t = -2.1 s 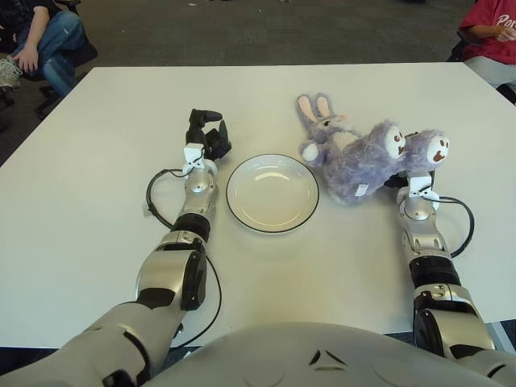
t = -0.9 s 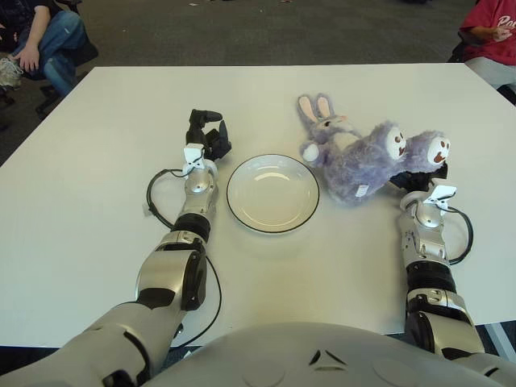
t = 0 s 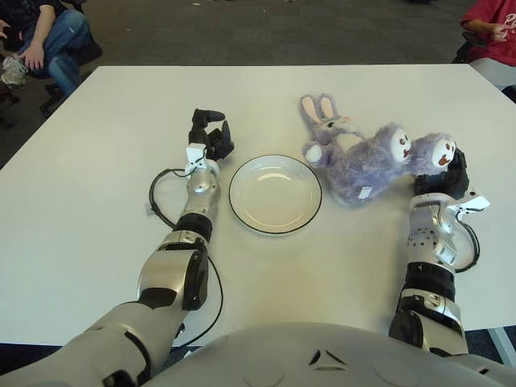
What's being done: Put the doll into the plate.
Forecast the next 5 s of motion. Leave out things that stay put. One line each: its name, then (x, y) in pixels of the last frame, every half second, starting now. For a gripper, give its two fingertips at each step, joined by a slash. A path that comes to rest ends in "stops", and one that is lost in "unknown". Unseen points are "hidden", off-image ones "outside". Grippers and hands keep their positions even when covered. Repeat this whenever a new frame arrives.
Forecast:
purple plush rabbit: (368, 156) (368, 156) (370, 156) (374, 157) (374, 158) (367, 157) (362, 156) (358, 154) (355, 153) (353, 151) (360, 154)
right gripper: (421, 163)/(445, 145) (427, 172)/(447, 155) (410, 184)/(438, 164) (396, 191)/(426, 171) (393, 195)/(421, 171) (393, 202)/(423, 169) (397, 208)/(428, 167) (411, 202)/(430, 163) (424, 194)/(430, 158) (426, 187)/(427, 151) (418, 175)/(436, 143)

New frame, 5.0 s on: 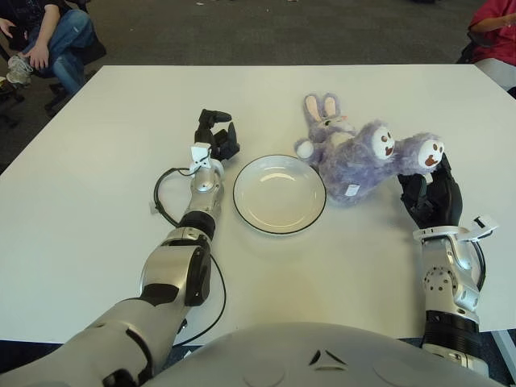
right gripper: (418, 175)/(436, 143) (412, 167)/(434, 125) (410, 163)/(441, 117) (402, 163)/(439, 112) (396, 166)/(431, 108) (396, 169)/(420, 110) (394, 176)/(406, 112) (378, 189)/(390, 116) (369, 183)/(391, 125) (381, 170)/(384, 132) (393, 161)/(387, 136)

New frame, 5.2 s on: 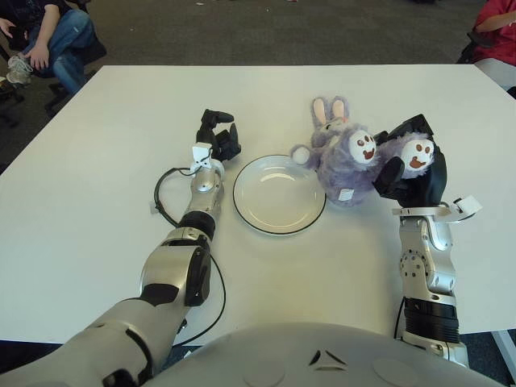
purple plush rabbit: (355, 155) (355, 155) (356, 155) (359, 152) (365, 146) (361, 150) (359, 156) (361, 158) (363, 160) (367, 162) (371, 163)
right gripper: (398, 158)/(388, 137) (399, 157)/(390, 138) (399, 156)/(391, 139) (402, 143)/(396, 127) (405, 117)/(401, 98) (407, 89)/(406, 69) (418, 47)/(413, 24) (395, 11)/(392, 3) (384, 23)/(382, 8) (380, 58)/(378, 35) (375, 81)/(378, 64)

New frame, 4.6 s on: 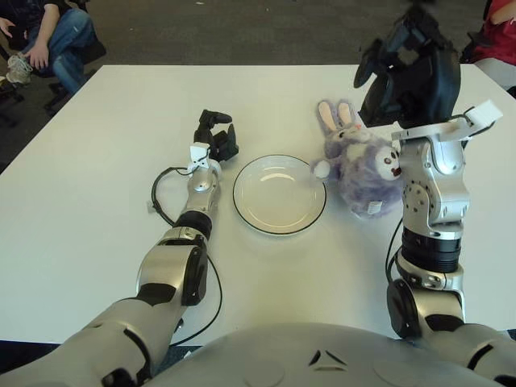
purple plush rabbit: (370, 163) (372, 163) (377, 164) (377, 164) (377, 165) (375, 168) (372, 164) (373, 164) (375, 164) (380, 166) (386, 170)
right gripper: (381, 74)/(380, 53) (373, 83)/(378, 66) (375, 98)/(384, 77) (377, 104)/(387, 83) (378, 111)/(389, 89) (378, 131)/(392, 111) (377, 151)/(397, 127) (402, 157)/(424, 136) (426, 163)/(451, 144) (431, 174)/(456, 145) (424, 190)/(445, 140)

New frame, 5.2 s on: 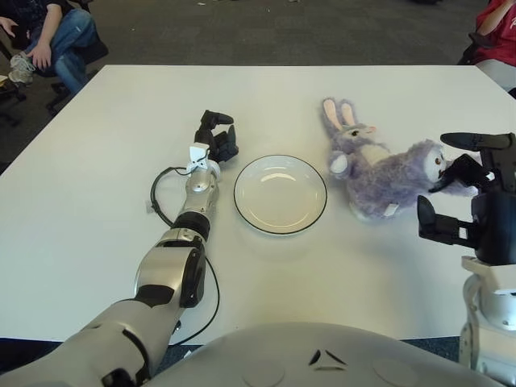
purple plush rabbit: (389, 171) (390, 171) (390, 171) (390, 171) (390, 171) (388, 170) (381, 165) (383, 165) (385, 164) (383, 164) (378, 162)
right gripper: (421, 196)/(441, 138) (423, 198)/(476, 124) (441, 206)/(510, 133) (460, 218)/(514, 150) (474, 215)/(514, 151) (471, 208)/(513, 137) (462, 197)/(511, 119) (439, 188)/(496, 112) (424, 182)/(480, 110) (415, 181)/(465, 114) (398, 178)/(460, 102)

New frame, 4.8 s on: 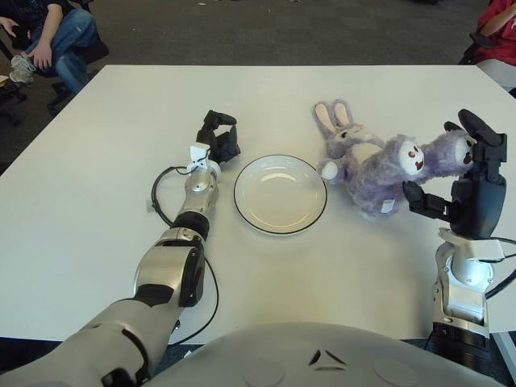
purple plush rabbit: (381, 164) (373, 160) (369, 160) (363, 162) (358, 164) (355, 165) (353, 166) (353, 167) (357, 169) stops
right gripper: (405, 182)/(460, 111) (388, 173)/(460, 88) (391, 173)/(455, 86) (389, 177)/(427, 101) (371, 185)/(406, 102) (360, 193)/(385, 108) (361, 198)/(371, 115) (360, 203)/(361, 123) (358, 205)/(358, 127) (359, 205)/(361, 123) (358, 198)/(364, 118)

